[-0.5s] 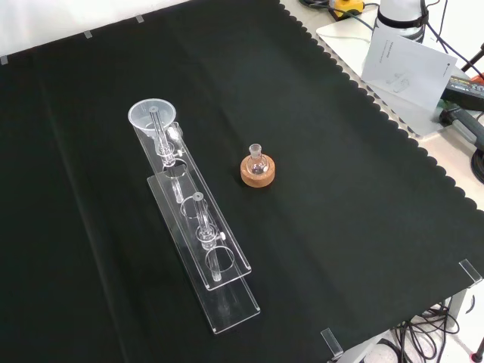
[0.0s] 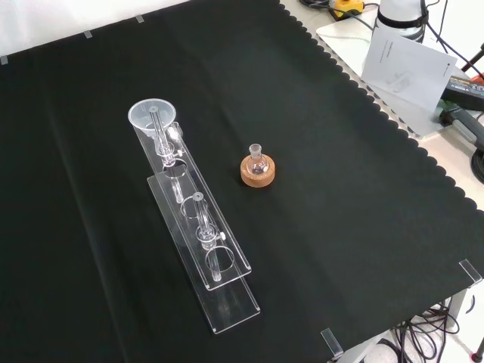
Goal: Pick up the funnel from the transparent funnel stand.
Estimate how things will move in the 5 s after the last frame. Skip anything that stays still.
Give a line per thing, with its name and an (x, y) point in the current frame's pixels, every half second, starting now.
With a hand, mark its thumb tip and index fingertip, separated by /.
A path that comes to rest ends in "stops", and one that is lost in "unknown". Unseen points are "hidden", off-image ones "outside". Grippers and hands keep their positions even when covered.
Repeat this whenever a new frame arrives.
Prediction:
translucent plastic funnel: (153, 120) (153, 120) (153, 120) (153, 120) (153, 120) (153, 120) (153, 120) (153, 120) (153, 120) (155, 119) (155, 106)
five-fingered robot hand: outside outside outside outside (188, 61)/(123, 51) (190, 81)/(122, 74) (192, 111)/(122, 107) (191, 123)/(121, 123) (185, 129)/(117, 129) (182, 129)/(123, 126) (181, 116)/(122, 107)

